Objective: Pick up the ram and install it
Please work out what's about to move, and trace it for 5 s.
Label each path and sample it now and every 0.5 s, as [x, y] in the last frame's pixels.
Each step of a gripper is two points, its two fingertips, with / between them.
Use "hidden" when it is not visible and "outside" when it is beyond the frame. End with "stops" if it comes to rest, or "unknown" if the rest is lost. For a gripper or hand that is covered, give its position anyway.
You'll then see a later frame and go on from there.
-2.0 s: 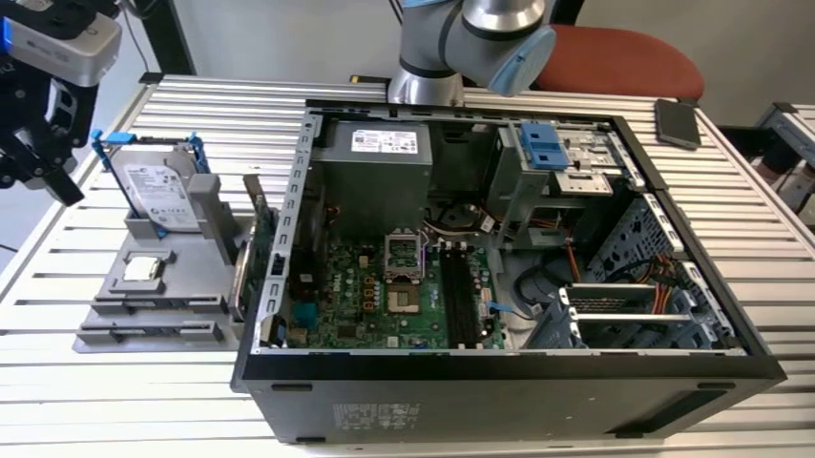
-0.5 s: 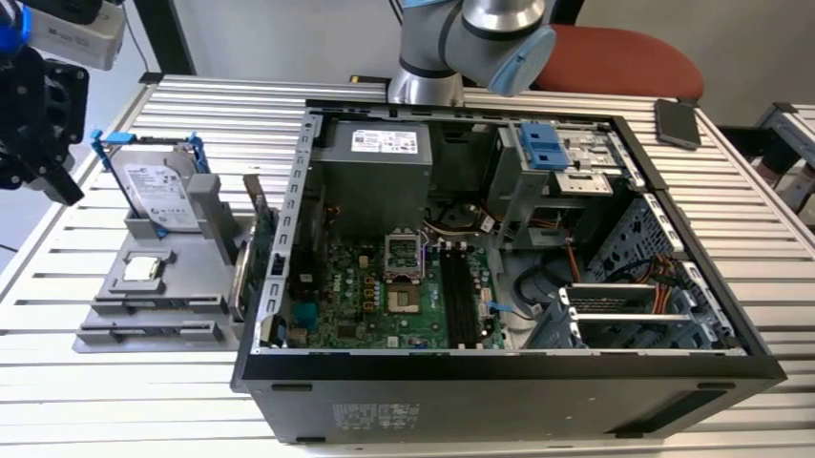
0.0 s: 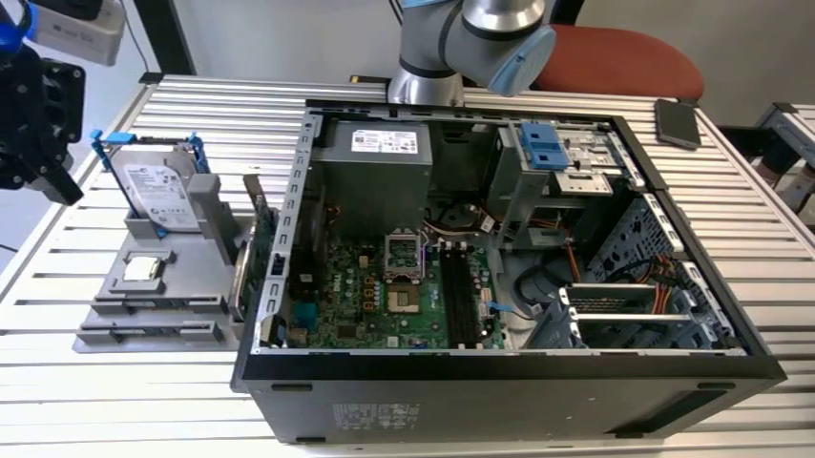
gripper: [67, 196]/[67, 196] [66, 196]/[66, 196] [66, 196]/[66, 196] [66, 196]/[66, 196] [66, 197]/[66, 197] [66, 197]/[66, 197] [66, 197]/[66, 197] [71, 164]/[47, 218] [72, 150]/[39, 227] stops

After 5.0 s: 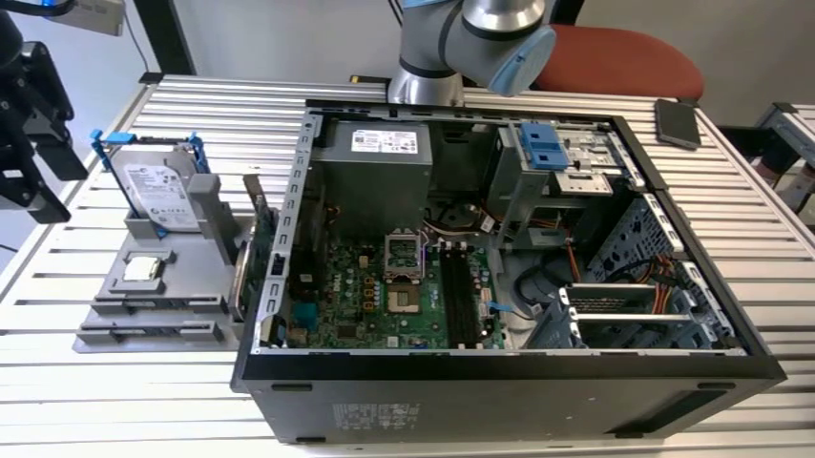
gripper: [73, 151]/[40, 228] [79, 154]/[39, 231] [82, 158]/[42, 235] [85, 161]/[44, 238] [87, 164]/[47, 241] [89, 167]/[48, 243] [91, 170]/[51, 246] [94, 174]/[55, 250] [97, 177]/[58, 253] [100, 181]/[62, 257] [102, 187]/[65, 263]

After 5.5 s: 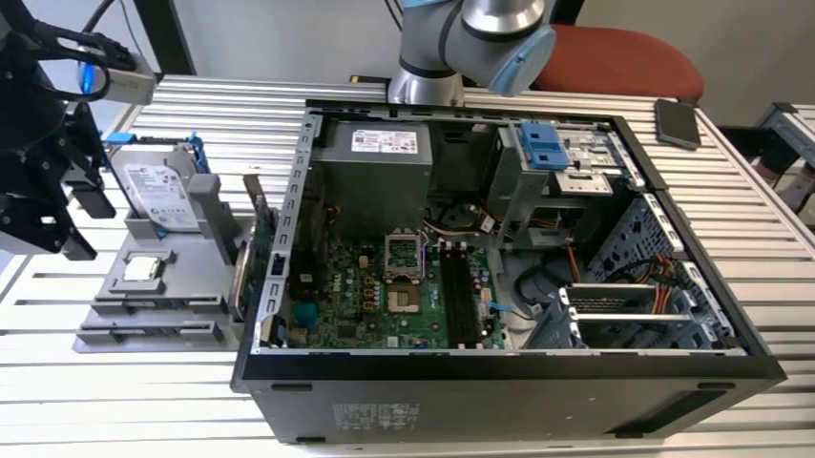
gripper: [104, 192]/[68, 268] [107, 196]/[71, 272] [110, 201]/[75, 276] [113, 205]/[79, 280] [115, 210]/[82, 284] [117, 213]/[84, 288] [119, 217]/[86, 291] [120, 220]/[87, 294] [121, 224]/[88, 297] [122, 227]/[89, 300] [123, 232]/[90, 304]

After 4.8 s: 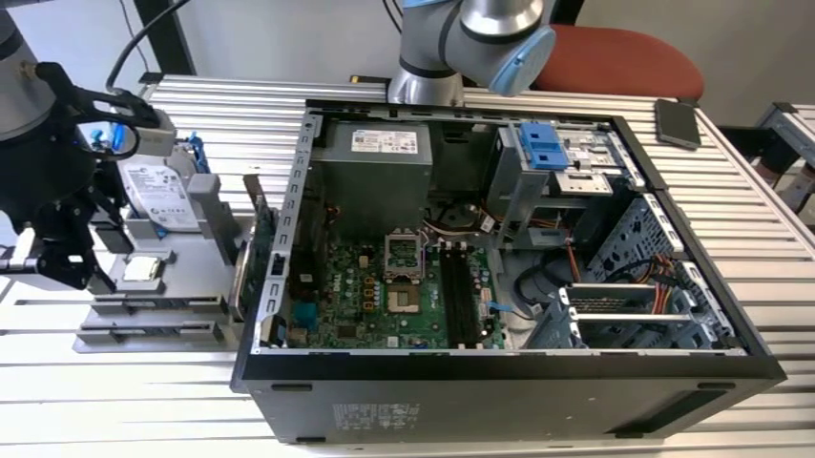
gripper: [123, 230]/[90, 303] [124, 234]/[90, 307] [126, 243]/[92, 314] [127, 246]/[93, 317] [129, 248]/[94, 320] [130, 251]/[96, 322] [134, 255]/[98, 325] [139, 258]/[105, 329] [146, 263]/[113, 332] stops

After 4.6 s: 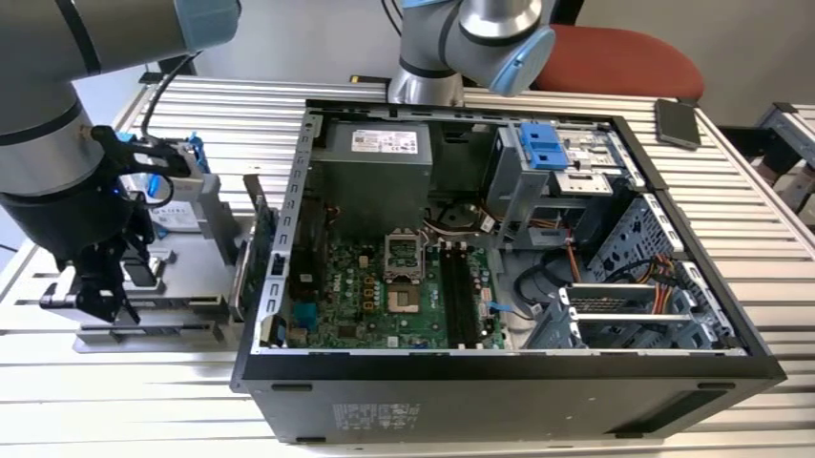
gripper: [147, 264]/[115, 334] [148, 266]/[116, 336] [149, 268]/[118, 339] [150, 269]/[121, 341] [151, 272]/[122, 344] [153, 276]/[125, 348] [155, 279]/[128, 351] [156, 282]/[130, 353] [157, 286]/[131, 357] stops

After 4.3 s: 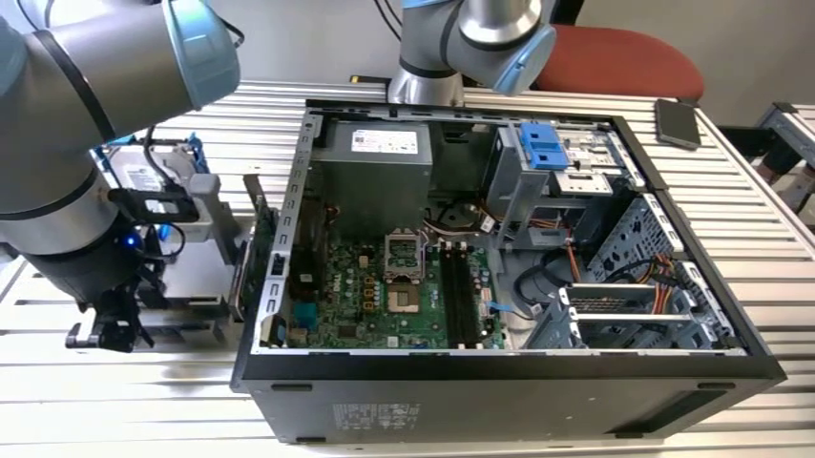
gripper: [158, 288]/[132, 360] [159, 291]/[132, 362] [159, 291]/[132, 362] [151, 330]/[151, 330] stops

